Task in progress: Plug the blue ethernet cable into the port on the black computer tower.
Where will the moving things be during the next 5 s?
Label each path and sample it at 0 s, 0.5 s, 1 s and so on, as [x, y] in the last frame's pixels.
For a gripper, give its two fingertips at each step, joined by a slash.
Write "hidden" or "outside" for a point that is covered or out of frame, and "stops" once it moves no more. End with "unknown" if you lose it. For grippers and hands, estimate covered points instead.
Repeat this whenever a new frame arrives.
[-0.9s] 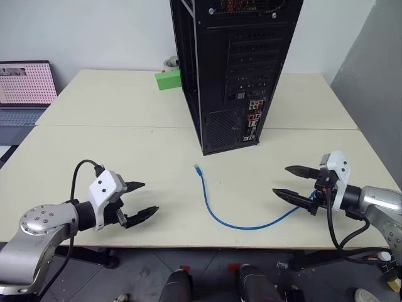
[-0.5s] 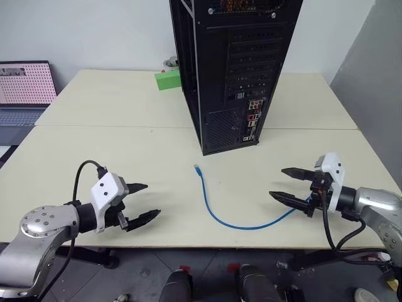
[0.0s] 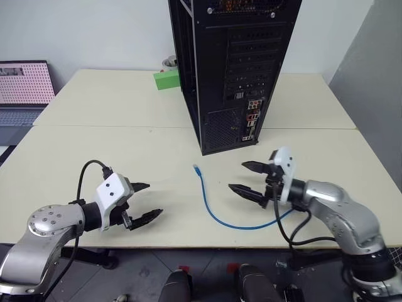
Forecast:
blue ethernet cable: [252, 208] [252, 208] [253, 206] [262, 201] [268, 199] [269, 199] [269, 199] [275, 201] [280, 200] stops
left gripper: [150, 186]/[163, 209] [147, 179]/[161, 201] [149, 176]/[163, 199] [159, 175]/[171, 198] [180, 177]/[186, 203] [192, 183]/[194, 200] [193, 186]/[195, 195] [203, 181]/[202, 188] [213, 173]/[209, 182] [215, 170]/[210, 180] [209, 167]/[208, 181]
right gripper: [241, 164]/[228, 185] [205, 168]/[190, 186] [203, 177]/[197, 185] [208, 179]/[207, 182] [214, 182]/[213, 185] [215, 185]/[214, 189] [215, 186]/[215, 190] [225, 179]/[222, 191] [225, 175]/[219, 189] [218, 177]/[214, 185] [221, 174]/[218, 178]

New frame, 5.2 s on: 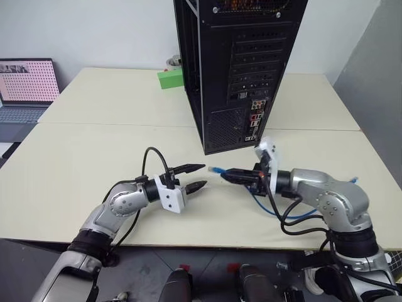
blue ethernet cable: [282, 198] [293, 185] [300, 177] [303, 174] [303, 174] [304, 174] [302, 174] [302, 173] stops
left gripper: [205, 165]/[207, 182] [202, 151]/[213, 169] [206, 139]/[227, 154] [208, 134]/[233, 148] stops
right gripper: [223, 171]/[220, 176] [240, 147]/[238, 151] [253, 128]/[250, 132] [258, 122]/[256, 126] [259, 123]/[256, 126] [259, 122]/[256, 125] [257, 122]/[255, 126] [257, 121]/[254, 125] [255, 120]/[253, 124] [253, 119]/[251, 123] [256, 122]/[249, 128]

